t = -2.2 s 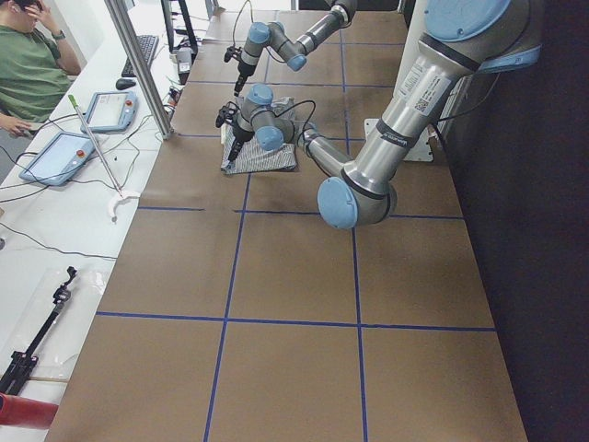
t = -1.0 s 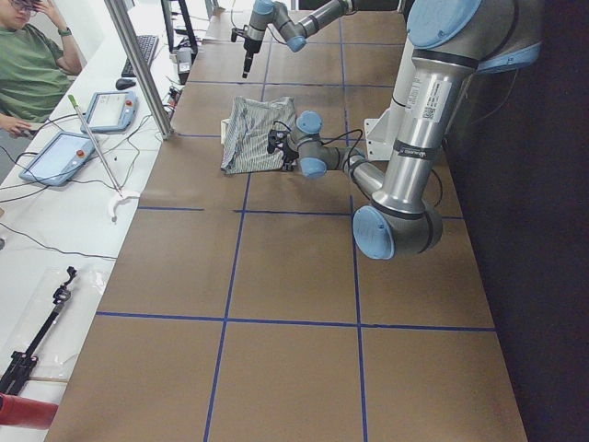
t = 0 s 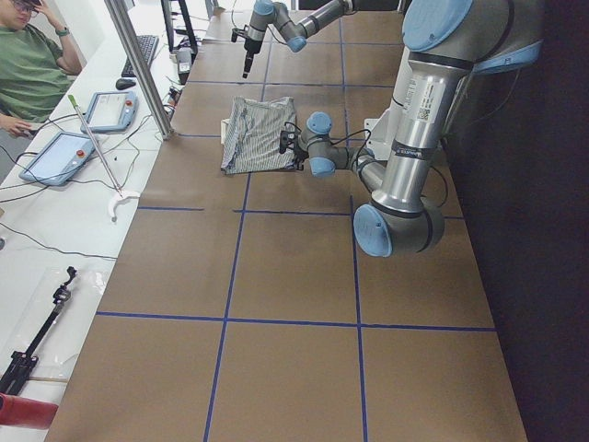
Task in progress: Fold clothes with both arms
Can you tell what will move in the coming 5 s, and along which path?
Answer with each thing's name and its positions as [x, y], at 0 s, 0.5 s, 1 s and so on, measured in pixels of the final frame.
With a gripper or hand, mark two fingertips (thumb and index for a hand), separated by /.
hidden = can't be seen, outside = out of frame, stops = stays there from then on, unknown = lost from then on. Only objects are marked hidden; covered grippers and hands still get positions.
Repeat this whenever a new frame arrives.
striped shirt: [259, 136] [254, 141] [249, 146] [241, 155] [229, 168] [224, 173] stops
robot's left gripper: [294, 167]/[294, 161] [291, 167]/[291, 166] [257, 179]/[257, 179] [204, 188]/[204, 188] [178, 203]/[178, 202] [184, 199]/[195, 186] [186, 198]/[200, 182] stops
robot's right gripper: [245, 79]/[246, 71] [245, 79]/[246, 71] [245, 80]/[247, 71] [245, 80]/[247, 72] [245, 85]/[247, 77] [237, 105]/[243, 98] [228, 126]/[237, 122] [228, 136]/[236, 132] [230, 138]/[237, 134] [226, 140]/[233, 136] [225, 141]/[231, 138]

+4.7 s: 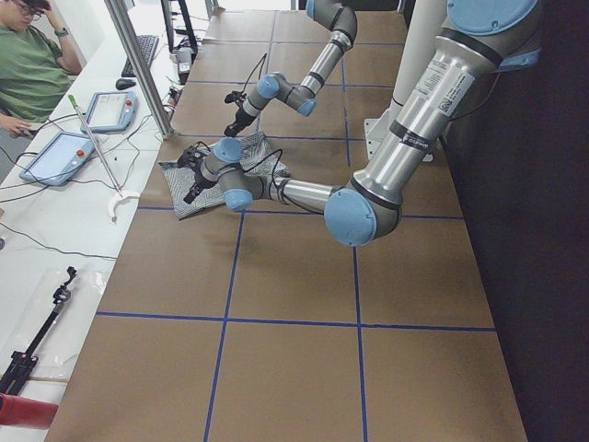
striped shirt: [224, 173] [224, 173] [234, 161] [249, 147] [261, 138] stops
robot's left gripper: [187, 201]/[201, 184] [188, 203]/[202, 186] [188, 202]/[202, 185] [189, 200]/[202, 183] [190, 199]/[203, 183] [190, 198]/[203, 182] [190, 199]/[204, 182] [190, 198]/[204, 182] [198, 196]/[212, 179] [206, 197]/[220, 179] [207, 197]/[220, 179]
robot's right gripper: [225, 141]/[232, 137] [227, 141]/[229, 139] [238, 133]/[238, 132] [260, 114]/[260, 114] [278, 108]/[278, 108] [280, 109]/[283, 106] [286, 106]/[287, 95] [290, 110]/[287, 100] [301, 115]/[291, 102] [306, 117]/[296, 106] [309, 118]/[300, 110]

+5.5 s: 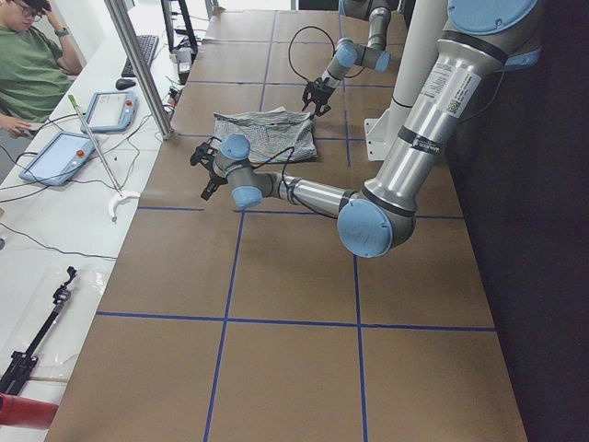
hand on the right: [39, 11]/[35, 3] [39, 11]/[35, 3] [39, 11]/[36, 3] [40, 10]/[37, 2] [42, 9]/[39, 1] [46, 6]/[42, 0] [51, 6]/[48, 1] [57, 9]/[56, 3] [47, 6]/[50, 0] [35, 7]/[35, 2] [34, 8]/[33, 2]
robot's right gripper: [311, 120]/[303, 112] [308, 119]/[303, 114] [301, 113]/[301, 113] [303, 108]/[303, 108] [310, 111]/[309, 110] [306, 109]/[300, 98] [283, 96]/[279, 85] [247, 111]/[247, 101] [240, 118]/[240, 111] [241, 120]/[241, 113] [244, 122]/[243, 116]

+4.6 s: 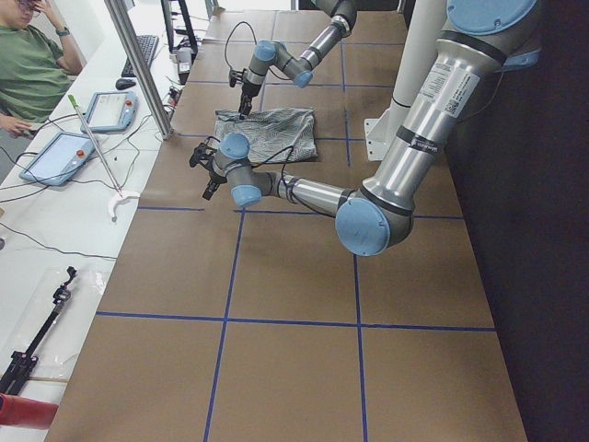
robot's left gripper: [208, 196]/[219, 177] [208, 198]/[220, 180] [208, 199]/[220, 180] [208, 199]/[220, 180] [208, 199]/[220, 180] [208, 197]/[220, 178] [213, 181]/[224, 161] [252, 161]/[259, 138] [291, 143]/[287, 121] [300, 145]/[293, 131] [309, 152]/[301, 137]
robot's right gripper: [242, 120]/[241, 113] [244, 122]/[243, 116] [244, 118]/[244, 118] [247, 113]/[247, 113] [249, 113]/[249, 113] [246, 105]/[243, 97] [256, 87]/[253, 77] [276, 73]/[275, 68] [288, 67]/[290, 66] stops

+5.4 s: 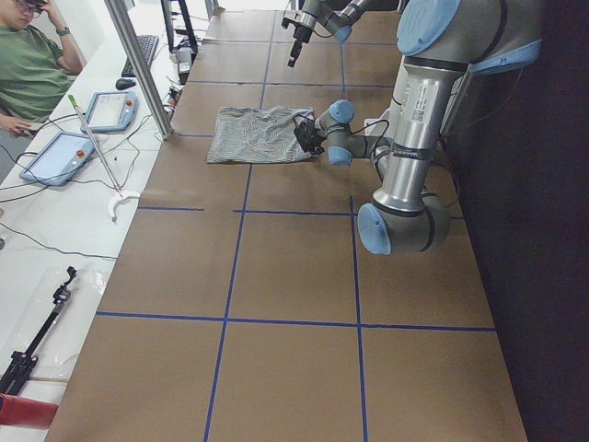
hand on the right: [37, 8]/[34, 2] [37, 8]/[34, 2] [37, 7]/[34, 2] [36, 8]/[33, 2] [36, 8]/[34, 2] [37, 8]/[35, 2] [44, 9]/[42, 3] [53, 10]/[52, 4] [45, 9]/[45, 3] [34, 7]/[35, 2] [35, 6]/[34, 2]
robot's left gripper: [306, 152]/[299, 140] [311, 156]/[305, 144] [315, 158]/[309, 146] [317, 159]/[311, 147] [318, 159]/[312, 148] [318, 159]/[312, 147] [316, 157]/[313, 150] [314, 154]/[313, 152] [311, 152]/[311, 152] stops
robot's right gripper: [290, 68]/[291, 69] [290, 69]/[291, 70] [290, 70]/[292, 71] [291, 70]/[292, 71] [291, 70]/[292, 71] [291, 71]/[292, 71] [291, 71]/[292, 71] [291, 71]/[292, 72] [291, 80]/[295, 80] [297, 99]/[304, 95] [296, 111]/[306, 104]

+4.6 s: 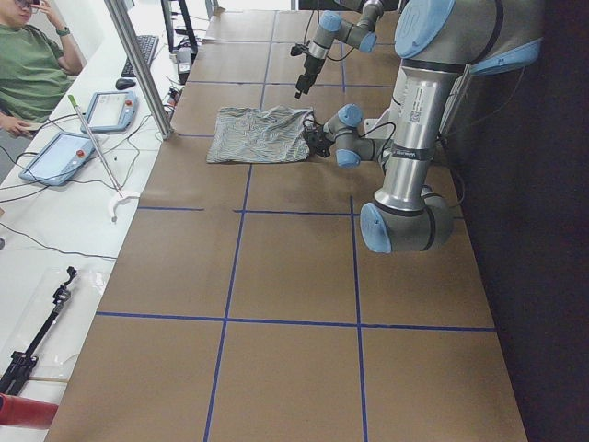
robot's right gripper: [298, 100]/[305, 96] [296, 112]/[306, 105] [296, 114]/[305, 109] [297, 117]/[305, 111] [298, 119]/[307, 113] [300, 121]/[309, 114] [302, 121]/[310, 116] [304, 122]/[310, 117] stops

